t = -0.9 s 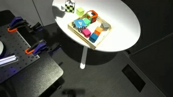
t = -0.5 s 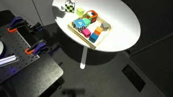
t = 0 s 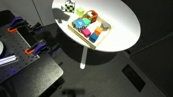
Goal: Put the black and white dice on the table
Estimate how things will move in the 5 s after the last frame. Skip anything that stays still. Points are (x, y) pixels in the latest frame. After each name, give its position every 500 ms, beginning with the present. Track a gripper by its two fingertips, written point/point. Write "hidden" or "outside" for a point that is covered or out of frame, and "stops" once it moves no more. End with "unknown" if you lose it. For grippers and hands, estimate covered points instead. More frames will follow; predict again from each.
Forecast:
black and white patterned dice with blue face: (80, 25) (80, 25) (80, 25) (80, 25) (80, 25) (80, 25) (80, 25) (80, 26) (80, 25) (79, 23) (78, 15)
black robot gripper: outside outside outside (77, 13)/(71, 4) (77, 14)/(71, 4) (78, 19)/(73, 11) (81, 25)/(76, 16) (84, 27)/(78, 20) (83, 26)/(79, 21) (82, 21)/(77, 17) (81, 12)/(77, 9)

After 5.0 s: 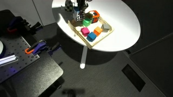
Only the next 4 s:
black and white patterned dice with blue face: (78, 15) (75, 8) (72, 7) (72, 11) (72, 12) stops
black robot gripper: (81, 12)/(77, 9) (78, 6)/(73, 3) (75, 5)/(70, 2) (75, 8)/(70, 5) (78, 9)/(69, 7) (80, 8)/(69, 4) (82, 6)/(71, 2) (82, 6)/(72, 1) (84, 4)/(72, 0)

